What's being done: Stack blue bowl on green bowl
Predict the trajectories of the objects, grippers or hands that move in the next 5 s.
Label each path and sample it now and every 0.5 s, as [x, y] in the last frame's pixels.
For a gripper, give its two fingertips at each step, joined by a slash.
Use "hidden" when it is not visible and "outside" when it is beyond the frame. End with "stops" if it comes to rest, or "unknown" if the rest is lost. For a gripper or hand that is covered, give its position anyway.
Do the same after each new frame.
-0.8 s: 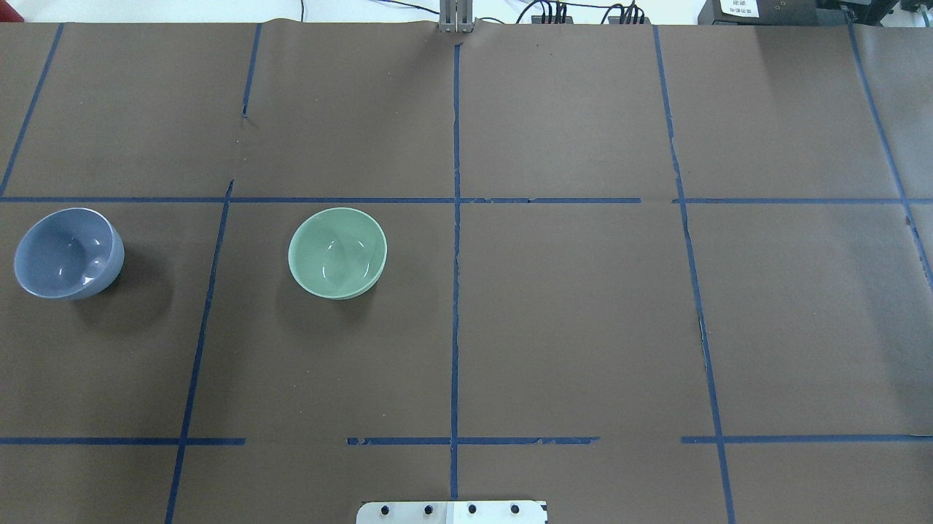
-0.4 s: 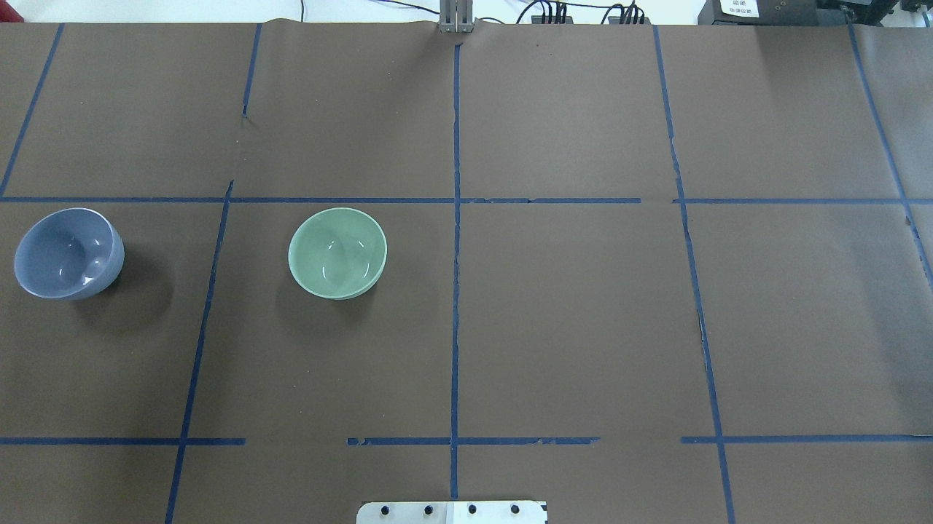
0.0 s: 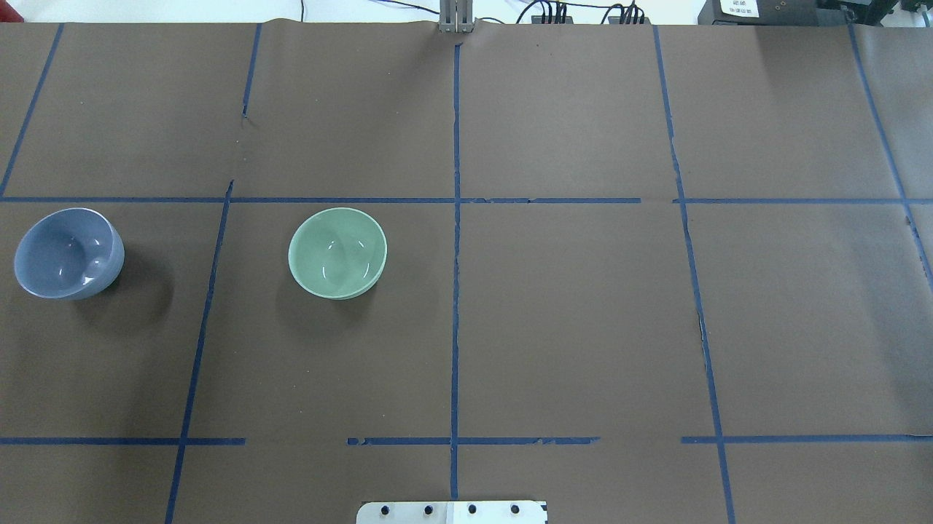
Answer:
blue bowl: [68, 255] [68, 255] [68, 255] [68, 256] [75, 249] [117, 211] [258, 197] [322, 227] [332, 247] stops
black robot gripper: outside outside [45, 253]/[12, 256] [37, 258]/[14, 260] [34, 254]/[24, 256] [71, 218]/[61, 221] [213, 213]/[205, 216] [279, 247]/[271, 252] [293, 264]/[284, 269] [297, 270]/[286, 275] [303, 265]/[279, 277]

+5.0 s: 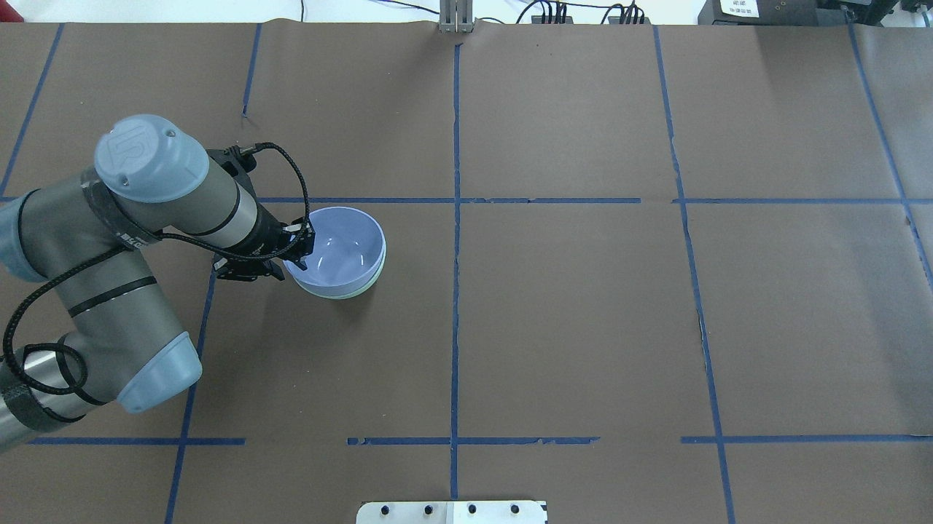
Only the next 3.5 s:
black robot gripper: [306, 266]/[281, 278] [223, 227]/[205, 231] [146, 191]/[134, 186] outside outside outside outside outside

